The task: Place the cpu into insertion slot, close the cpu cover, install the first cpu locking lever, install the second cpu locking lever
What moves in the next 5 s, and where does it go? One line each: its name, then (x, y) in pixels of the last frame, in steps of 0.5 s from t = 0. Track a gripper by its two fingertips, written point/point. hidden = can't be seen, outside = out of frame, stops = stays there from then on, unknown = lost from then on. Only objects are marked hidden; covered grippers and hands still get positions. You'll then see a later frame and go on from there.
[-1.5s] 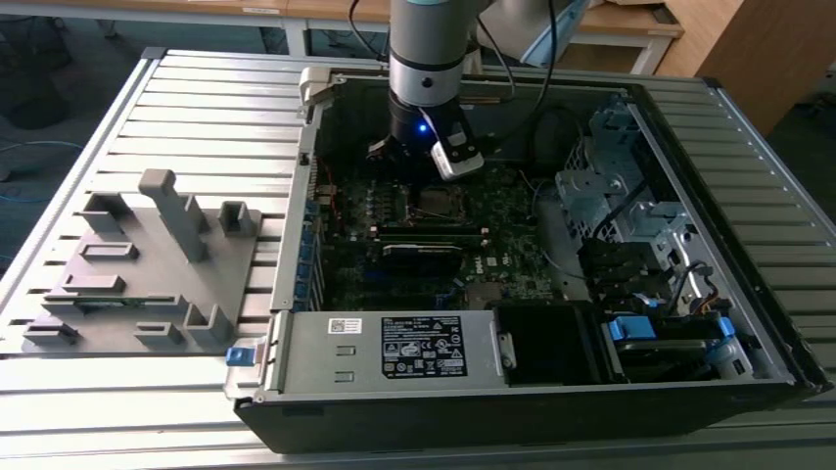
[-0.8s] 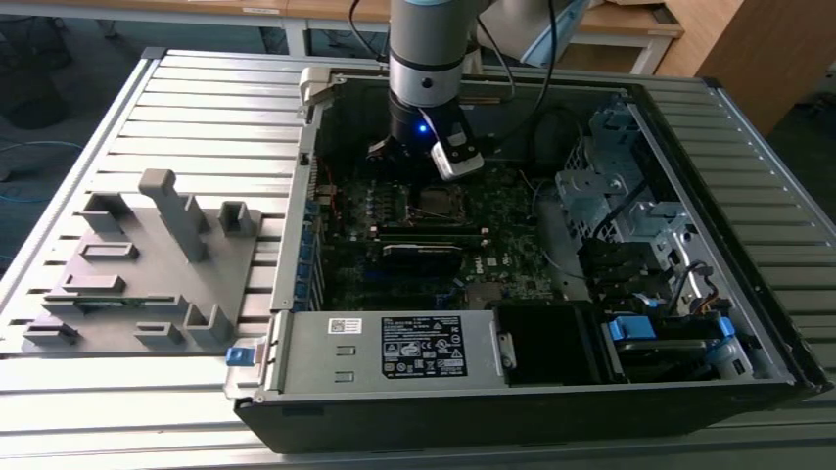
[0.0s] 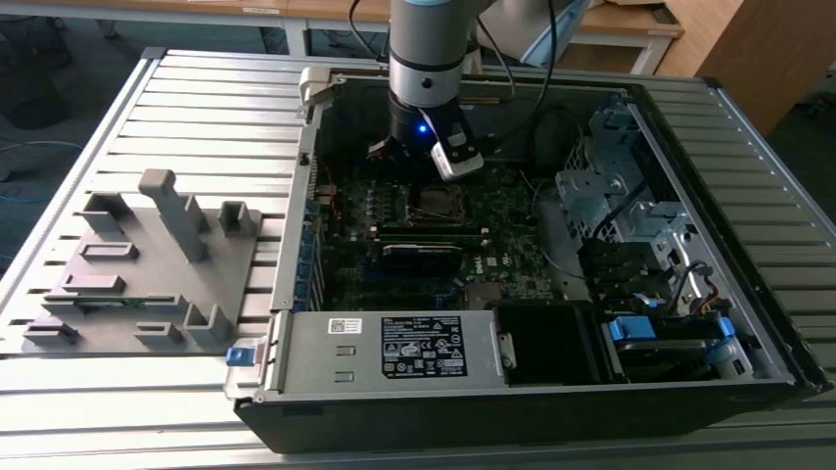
gripper: (417, 203)/(416, 203) (417, 203)/(416, 203) (417, 202)/(416, 202) (417, 197)/(416, 197) (418, 194)/(417, 194) (422, 194)/(421, 194) (432, 194)/(431, 194) (440, 194)/(439, 194) stops

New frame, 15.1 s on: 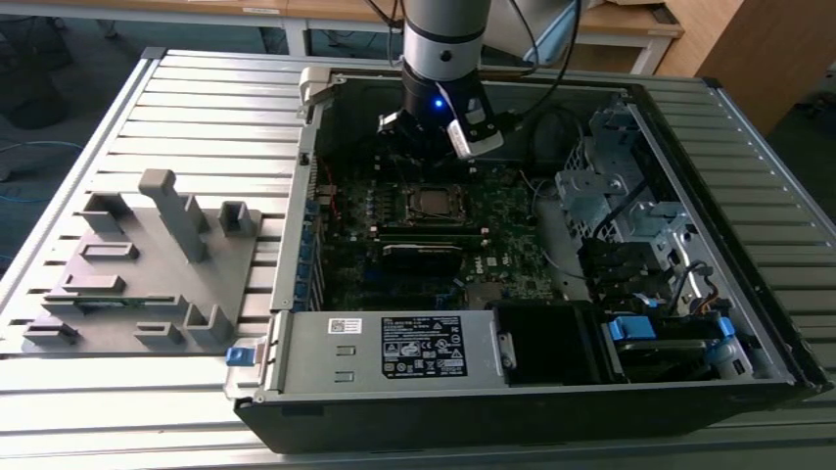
gripper: (428, 176)/(427, 176) (427, 177)/(426, 177) (426, 177)/(425, 177) (426, 177)/(425, 177) (423, 177)/(421, 177) (418, 177)/(417, 177) (415, 177)/(414, 177) stops

